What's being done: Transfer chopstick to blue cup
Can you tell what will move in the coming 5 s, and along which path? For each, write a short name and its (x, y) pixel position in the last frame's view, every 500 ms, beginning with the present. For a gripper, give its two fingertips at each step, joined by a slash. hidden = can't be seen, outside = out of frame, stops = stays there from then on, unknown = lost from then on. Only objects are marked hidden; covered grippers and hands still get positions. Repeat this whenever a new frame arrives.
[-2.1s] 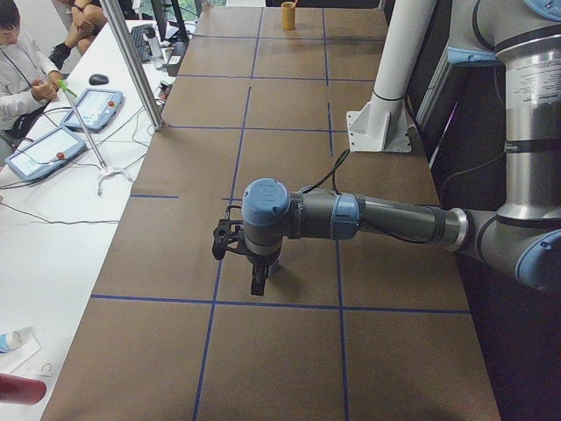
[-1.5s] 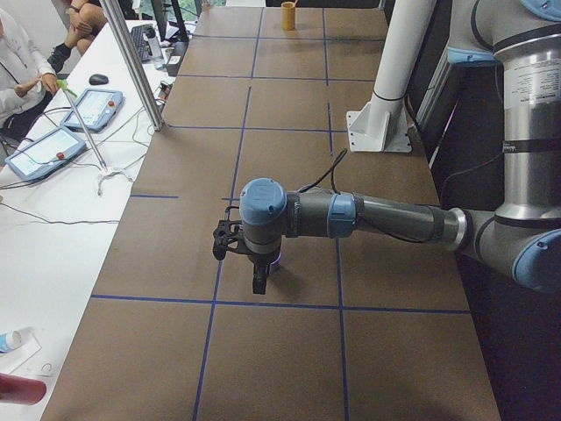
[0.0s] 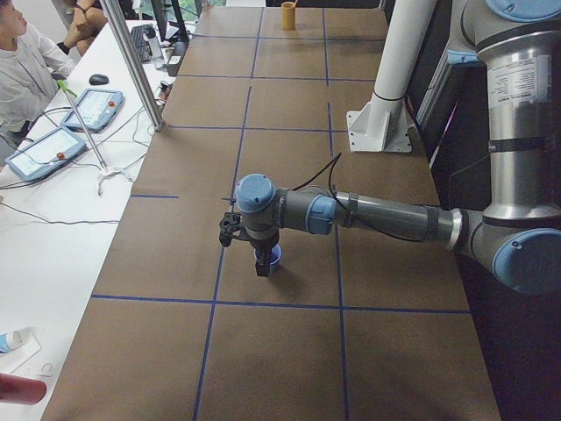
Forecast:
blue cup: (271, 259) (271, 259) (270, 260) (267, 234) (261, 180) (264, 143) (276, 119) (279, 117) stops
robot's left gripper: (265, 274)/(269, 246) (255, 281)/(259, 254) (259, 278)/(263, 253) (261, 264)/(261, 259) (252, 199)/(252, 197) (272, 132)/(272, 131) (277, 119)/(277, 119) (280, 122)/(280, 121) (282, 125)/(282, 121) (280, 119)/(280, 104) (278, 115)/(278, 98)

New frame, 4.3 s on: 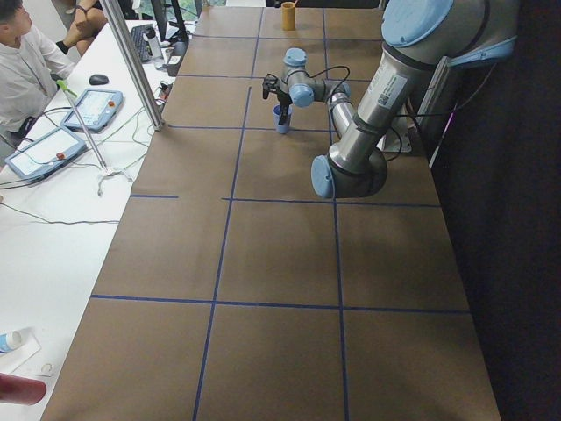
robot's left gripper: (281, 124)/(281, 113) (278, 113)/(278, 97) (277, 117)/(277, 100) (277, 118)/(277, 101) (277, 118)/(277, 101) (277, 118)/(277, 100) (277, 119)/(277, 102) stops
robot's right gripper: (278, 10)/(275, 4) (278, 7)/(276, 1) outside outside (303, 4)/outside (304, 7)/(303, 2) (302, 2)/(302, 1) outside outside outside outside

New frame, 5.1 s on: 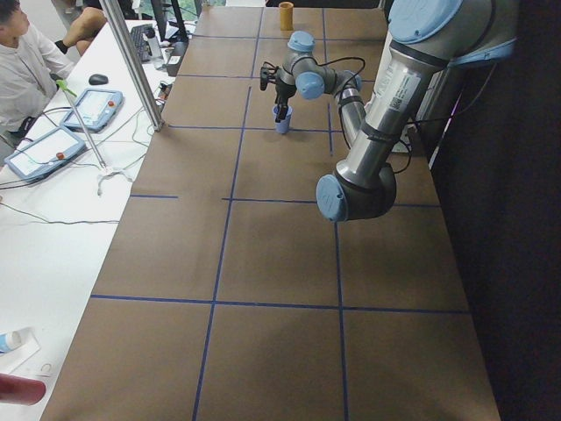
pink chopstick: hidden hidden (272, 36) (285, 48) (287, 65) (285, 81) (283, 91) hidden hidden hidden (282, 103)
robot's left gripper: (278, 122)/(277, 105) (277, 122)/(277, 105) (278, 124)/(277, 107) (278, 125)/(277, 108) (277, 126)/(277, 109) (277, 126)/(277, 110) (277, 128)/(277, 111) (275, 147)/(277, 131) (264, 182)/(271, 166) (246, 229)/(258, 209) (227, 291)/(240, 262)
robot's right gripper: outside outside (282, 18)/(282, 18) (292, 39)/(292, 39) (291, 61)/(292, 60) (288, 80)/(288, 79) (278, 73)/(285, 70) (263, 35)/(272, 34) (262, 26)/(264, 21) (268, 13)/(267, 7) (274, 2)/outside

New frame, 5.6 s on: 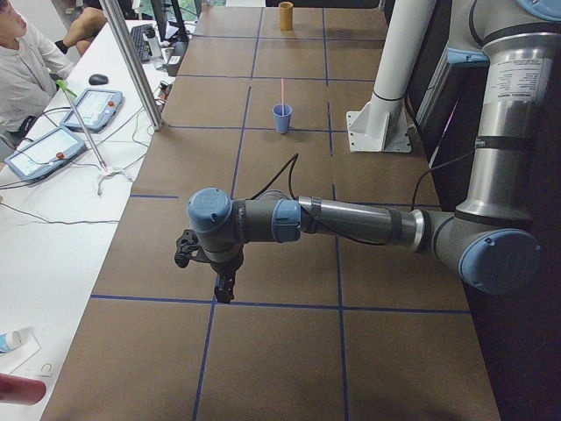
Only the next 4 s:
robot's left gripper: (231, 298)/(239, 266) (239, 294)/(245, 262) (242, 299)/(249, 267) (250, 300)/(255, 268) (258, 294)/(262, 262) (259, 297)/(264, 265) (260, 299)/(264, 267) (259, 302)/(263, 270) (257, 309)/(261, 277)

